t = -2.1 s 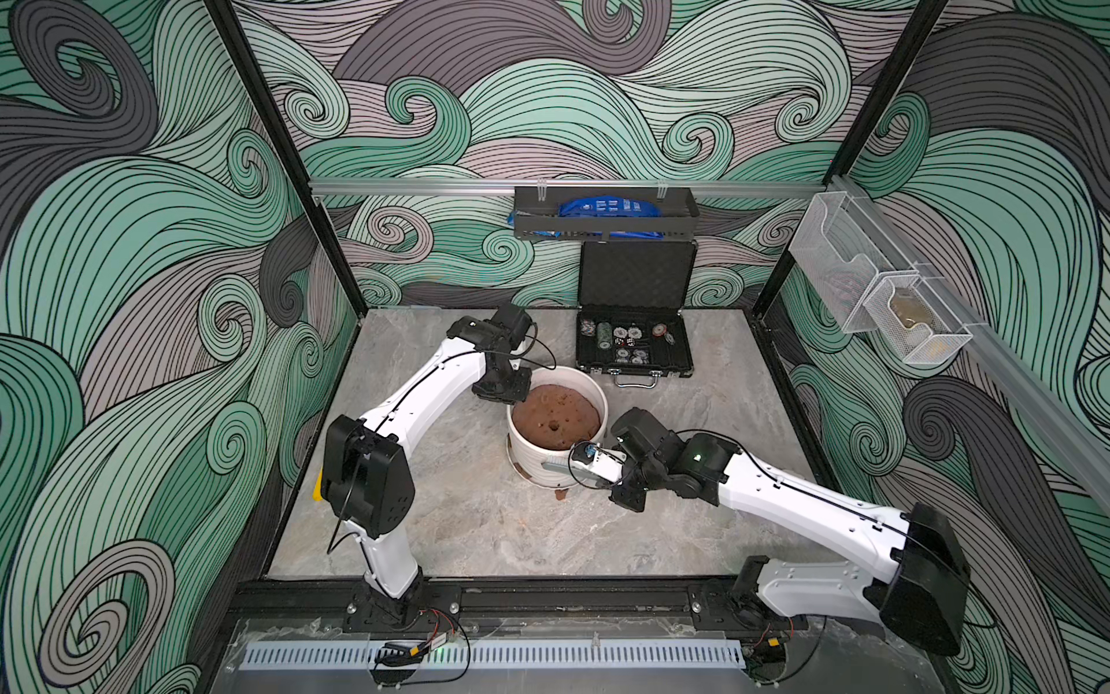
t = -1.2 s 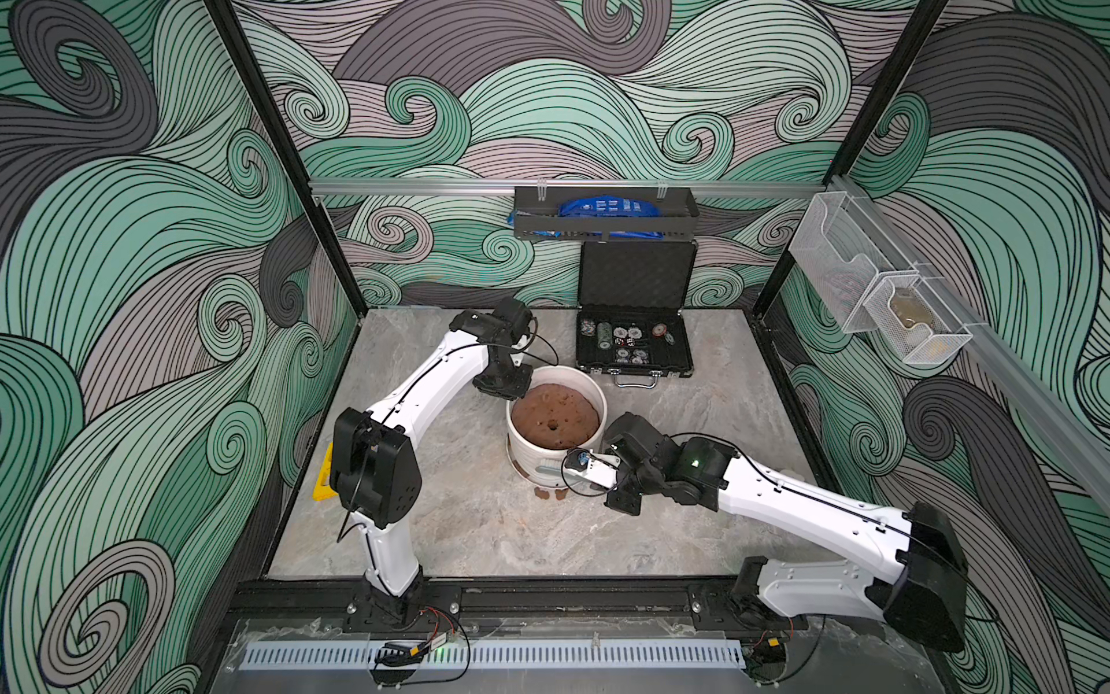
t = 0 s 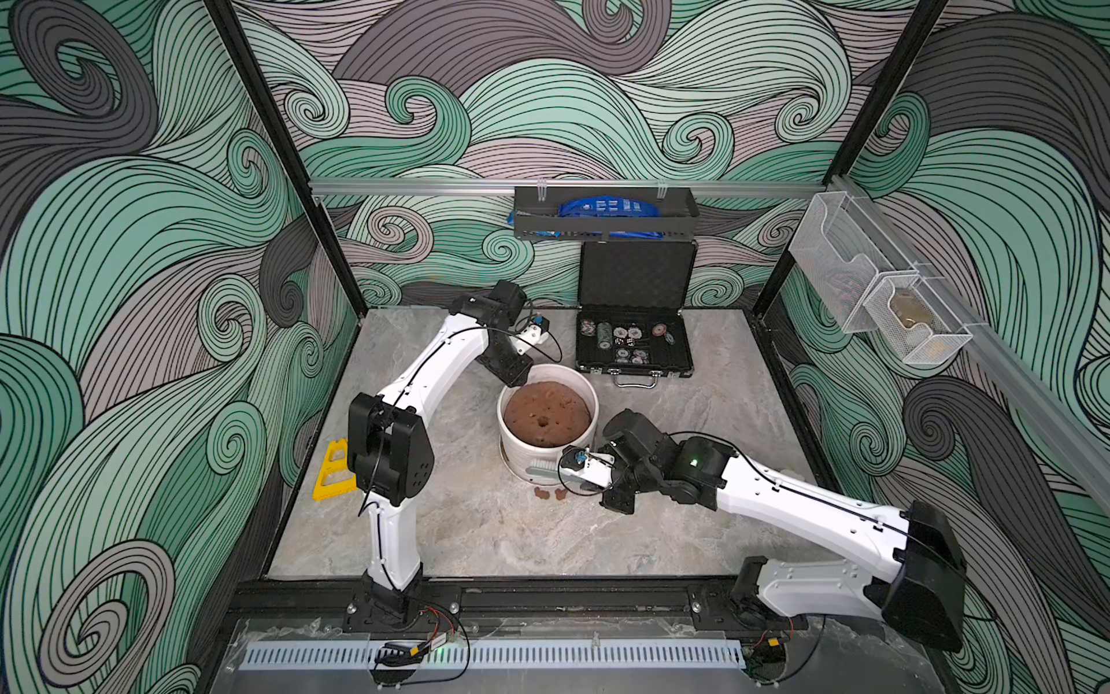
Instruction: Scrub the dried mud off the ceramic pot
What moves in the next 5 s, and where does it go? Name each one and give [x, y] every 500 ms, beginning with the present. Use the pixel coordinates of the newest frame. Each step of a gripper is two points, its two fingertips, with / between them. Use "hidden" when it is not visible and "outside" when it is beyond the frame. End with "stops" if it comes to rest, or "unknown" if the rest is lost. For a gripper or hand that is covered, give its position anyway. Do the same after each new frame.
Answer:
grey-green scrub brush: [562, 472] [566, 470] [567, 469] [570, 472] [572, 479] [569, 484] [572, 494] [583, 475] [585, 469] [579, 476] [574, 481]
robot's left gripper: [513, 375]/[524, 383] [492, 376]/[522, 378] [491, 415]/[514, 413] [498, 423]/[506, 422] [500, 420]/[505, 419] [500, 420]/[505, 419] [502, 415]/[507, 415] [501, 403]/[507, 403] [505, 396]/[510, 397] stops
robot's right gripper: [582, 487]/[583, 484] [586, 483]/[586, 480] [588, 483]/[589, 479] [590, 486]/[591, 483] [595, 493]/[595, 490] [596, 495]/[597, 492] [596, 508]/[597, 505] [605, 490]/[605, 487] [606, 483]/[607, 480] [604, 487]/[604, 485] [604, 495]/[604, 492]

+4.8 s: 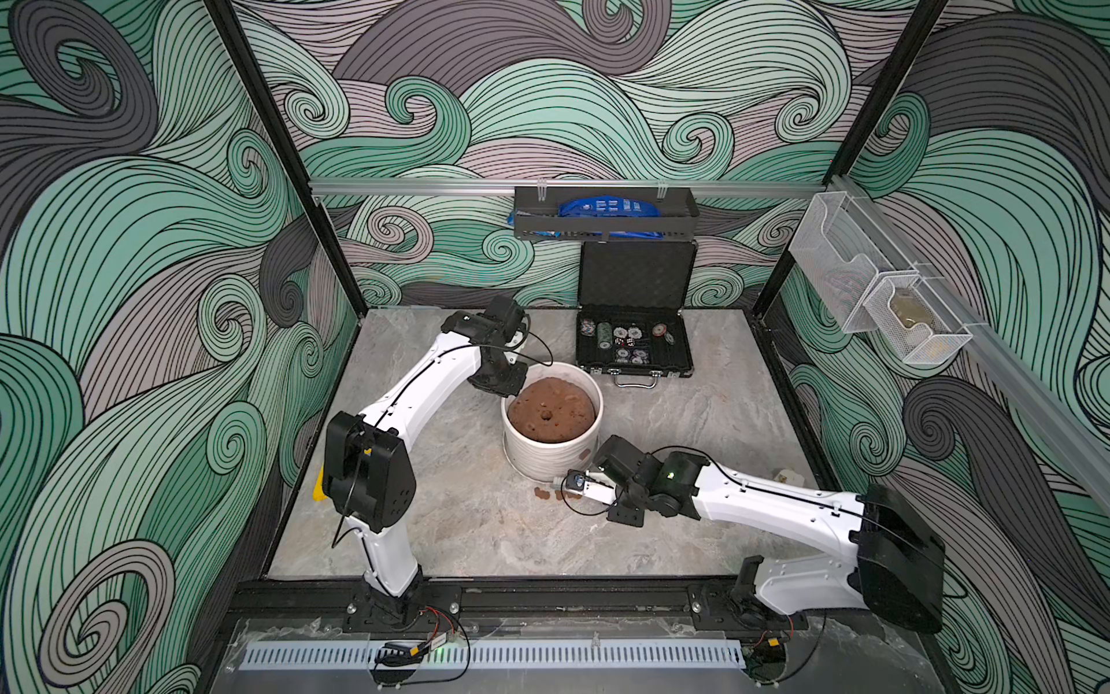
robot's left gripper: [508, 391]/[513, 392] [513, 385]/[518, 387] [518, 379]/[522, 382] [512, 366]/[532, 377] [492, 406]/[517, 407] [499, 424]/[517, 423] [501, 423]/[512, 423] [506, 413]/[512, 413] [509, 408]/[514, 408] [511, 399]/[516, 401] [513, 391]/[517, 393]

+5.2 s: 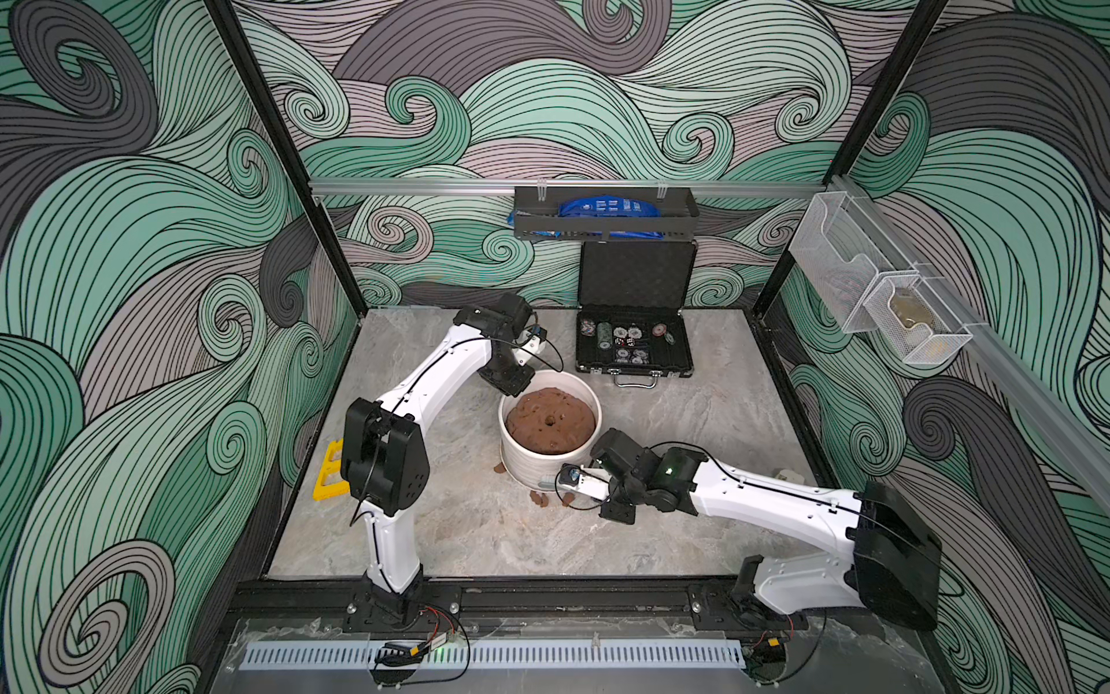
grey-green scrub brush: [569, 488] [583, 461] [626, 406] [647, 418] [651, 429] [645, 438] stops
robot's left gripper: [513, 389]/[517, 391] [516, 384]/[519, 387] [518, 382]/[523, 387] [509, 355]/[539, 374] [444, 385]/[489, 391] [424, 411]/[470, 408] [404, 404]/[451, 399] stops
robot's right gripper: [594, 497]/[594, 494] [593, 485]/[593, 481] [625, 429]/[627, 427] [647, 444]/[649, 444] [642, 445]/[645, 445] [639, 446]/[648, 448] [640, 410]/[667, 414] [685, 392]/[727, 398] [689, 390]/[732, 393] stops

